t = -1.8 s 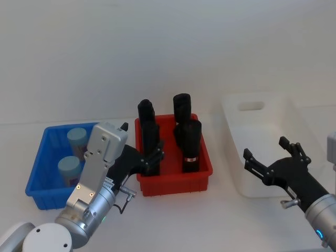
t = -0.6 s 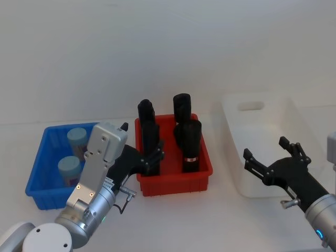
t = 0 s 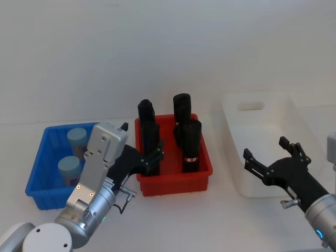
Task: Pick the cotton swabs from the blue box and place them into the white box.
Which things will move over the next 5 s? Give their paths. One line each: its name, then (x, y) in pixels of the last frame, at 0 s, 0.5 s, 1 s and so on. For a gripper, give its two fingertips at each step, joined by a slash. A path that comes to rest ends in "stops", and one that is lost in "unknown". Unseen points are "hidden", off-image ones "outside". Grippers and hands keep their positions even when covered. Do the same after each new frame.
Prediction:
cotton swab jar with blue lid: (71, 171) (71, 171) hidden hidden (71, 171) (71, 171) (71, 171) (72, 168) (79, 159) (95, 148) (120, 142)
robot's left gripper: (126, 128)/(160, 143) (118, 127)/(152, 142) (95, 130)/(127, 141) (73, 139)/(105, 147) (60, 151)/(91, 158) (51, 160)/(81, 166) (51, 162)/(79, 167) (60, 161)/(79, 165) (65, 147)/(84, 153) (80, 129)/(99, 137) (104, 117)/(122, 128)

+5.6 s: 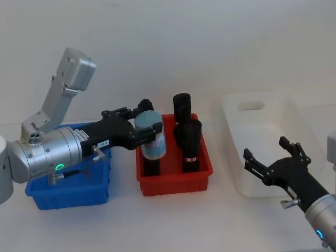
cotton swab jar with blue lid: (151, 135) (157, 135) (163, 136) (164, 136) (164, 136) (161, 137) (159, 138) (159, 137) (159, 135) (160, 135) (174, 133)
robot's left gripper: (141, 114)/(158, 127) (151, 113)/(168, 127) (154, 113)/(171, 128) (155, 113)/(172, 128) (155, 113)/(172, 128) (155, 113)/(172, 128) (155, 113)/(172, 128) (155, 113)/(172, 128) (154, 112)/(171, 127) (151, 111)/(176, 132) (151, 110)/(176, 132)
robot's right gripper: (246, 152)/(280, 140) (241, 153)/(275, 140) (217, 158)/(247, 139) (184, 168)/(211, 142) (155, 169)/(178, 139) (148, 162)/(170, 133) (151, 157)/(175, 129) (152, 149)/(172, 129) (148, 143)/(164, 128) (147, 142)/(163, 127) (160, 141)/(177, 128)

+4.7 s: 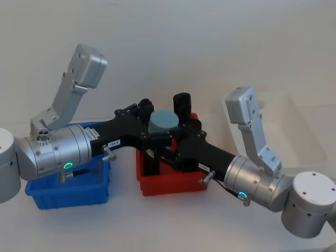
cotton swab jar with blue lid: (161, 135) (183, 132) (220, 123) (253, 126) (265, 142) (276, 146) (284, 144) stops
robot's left gripper: (151, 111)/(176, 132) (151, 110)/(176, 132) (151, 110)/(176, 132) (151, 110)/(176, 132) (151, 110)/(176, 132) (151, 110)/(176, 132) (151, 110)/(176, 132) (148, 113)/(174, 134) (141, 117)/(170, 137) (133, 122)/(165, 140) (127, 127)/(161, 143)
robot's right gripper: (150, 142)/(166, 128) (170, 139)/(187, 126) (208, 129)/(226, 119) (246, 128)/(265, 122) (257, 134)/(278, 129) (255, 133)/(285, 126) (262, 120)/(293, 113) (259, 126)/(291, 118) (252, 141)/(285, 131) (246, 152)/(280, 140) (246, 152)/(280, 140)

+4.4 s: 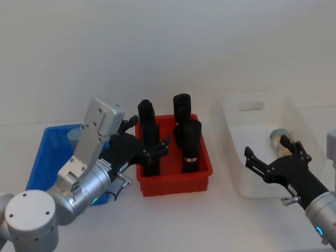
black roll with red label: (192, 146) (192, 146) (192, 146) (192, 146) (192, 146) (192, 146) (191, 146) (191, 146) (189, 140) (198, 119) (223, 106)
robot's left gripper: (135, 121)/(166, 139) (127, 126)/(161, 143) stops
robot's right gripper: (247, 150)/(281, 138) (246, 152)/(280, 140) (246, 152)/(280, 140) (242, 151)/(275, 138) (224, 147)/(252, 132) (199, 142)/(224, 125) (178, 139)/(200, 121) (175, 136)/(191, 122) (175, 127)/(187, 117) (185, 101)/(198, 91) (211, 81)/(227, 72)

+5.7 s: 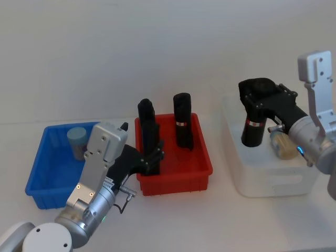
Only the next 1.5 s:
black roll with red label: (257, 113) (270, 150) (244, 139) (245, 140)
robot's right gripper: (247, 90)/(264, 84) (246, 100)/(277, 90) (246, 103)/(278, 92) (246, 103)/(278, 93)

